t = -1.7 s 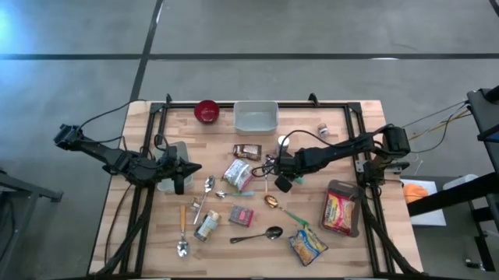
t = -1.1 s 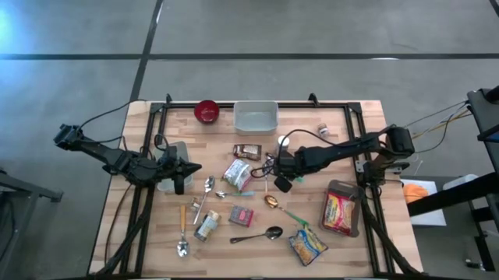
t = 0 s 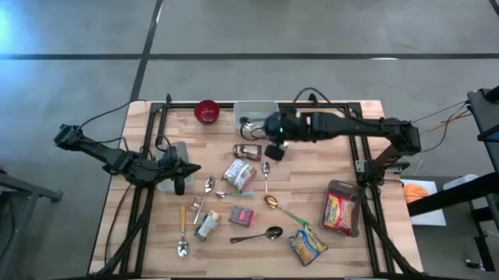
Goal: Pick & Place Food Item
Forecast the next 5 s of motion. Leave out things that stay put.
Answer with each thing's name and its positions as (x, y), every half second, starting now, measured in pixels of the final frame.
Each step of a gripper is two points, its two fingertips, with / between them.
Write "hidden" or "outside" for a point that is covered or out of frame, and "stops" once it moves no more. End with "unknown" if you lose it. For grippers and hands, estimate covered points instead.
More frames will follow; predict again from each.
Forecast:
silver spoon with teal handle: (267, 131) (261, 124) (255, 117) (257, 115) (260, 116) (260, 117) (260, 119) (260, 121) (259, 123) stops
robot's right gripper: (266, 132)/(267, 130) (260, 114)/(261, 112) (255, 116)/(256, 115) (256, 113)/(257, 112) (261, 117)/(262, 115) (260, 120)/(260, 118) (261, 123)/(262, 122) (262, 126)/(263, 124) (260, 130)/(262, 125) stops

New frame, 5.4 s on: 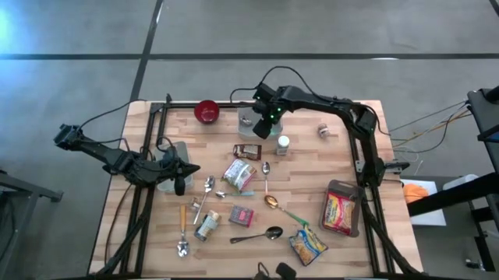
robot's right gripper: (260, 129)/(263, 126) (260, 148)/(262, 143) (267, 162)/(268, 156) (267, 174)/(268, 168) (269, 183)/(269, 174) (273, 189)/(274, 170) (275, 186)/(276, 180) (280, 200)/(281, 191) (280, 206)/(283, 195) (277, 209)/(282, 198) (278, 210)/(284, 200)

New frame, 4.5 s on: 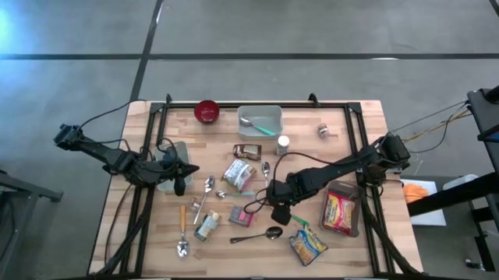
gold spoon with green handle: (286, 211) (286, 211) (286, 211) (286, 211) (286, 211) (286, 211) (287, 210) hidden (265, 128) (260, 108) (258, 111)
robot's right gripper: (277, 209)/(282, 198) (278, 210)/(284, 200) (279, 213)/(284, 204) (281, 213)/(287, 204) (279, 211)/(285, 202) (280, 214)/(284, 205) (280, 210)/(280, 210) (280, 186)/(280, 186) (262, 137)/(262, 137) (253, 110)/(253, 110) (254, 116)/(254, 116)

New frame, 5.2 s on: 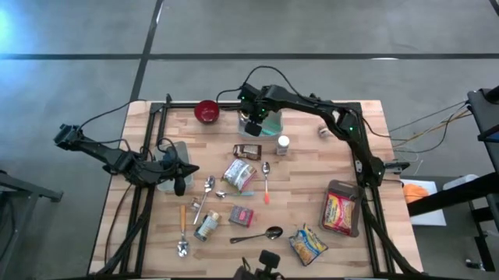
silver spoon with teal handle: (257, 126) (259, 129) (261, 132) (262, 134) stops
gold spoon with green handle: (257, 114) (259, 122) (262, 130) (263, 133) stops
gray plastic container: (260, 122) (262, 125) (264, 128) (266, 130) stops
robot's right gripper: (254, 118)/(254, 118) (257, 125)/(257, 124) (260, 132)/(260, 132) (261, 134)/(261, 134) (261, 139)/(264, 134) (259, 142)/(264, 133) (258, 138)/(263, 129) (263, 139)/(266, 128) (272, 160)/(274, 147) (280, 173)/(283, 161) (283, 176)/(285, 163)

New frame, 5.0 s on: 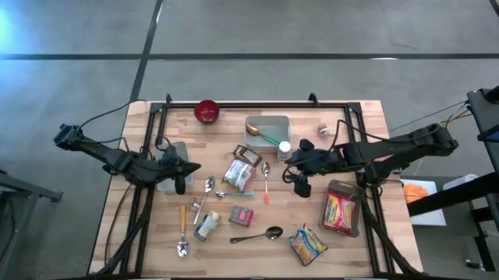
robot's left gripper: (201, 166)/(201, 166) (206, 164)/(206, 164) (215, 176)/(215, 176) (216, 179)/(216, 179) (215, 197)/(216, 200) (202, 202)/(206, 205) (196, 210)/(200, 213) (193, 211)/(197, 214) (186, 208)/(197, 214) (188, 209)/(199, 216) (190, 205)/(201, 213)

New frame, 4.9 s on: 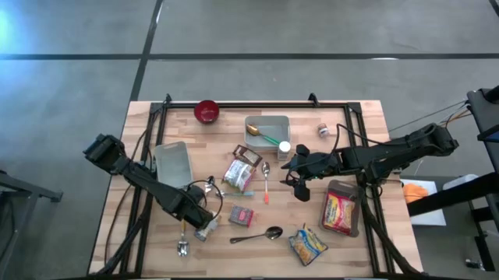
small spice jar: hidden hidden hidden hidden (202, 201) (220, 207) (219, 211) (218, 216) (218, 218) stops
robot's left gripper: (189, 207)/(200, 214) (188, 203)/(199, 211) (191, 204)/(198, 209) (191, 208)/(198, 213) (202, 208)/(206, 213) (220, 216)/(220, 223) (219, 221)/(217, 229) (222, 220)/(220, 228) (223, 221)/(220, 229) (221, 223)/(218, 231) (223, 225)/(220, 234)
robot's right gripper: (280, 181)/(281, 169) (280, 181)/(281, 169) (280, 181)/(281, 169) (280, 185)/(279, 172) (271, 197)/(266, 184) (248, 219)/(241, 206) (233, 226)/(225, 213) (231, 224)/(223, 211) (230, 224)/(223, 210) (230, 222)/(223, 208) (229, 221)/(221, 206)

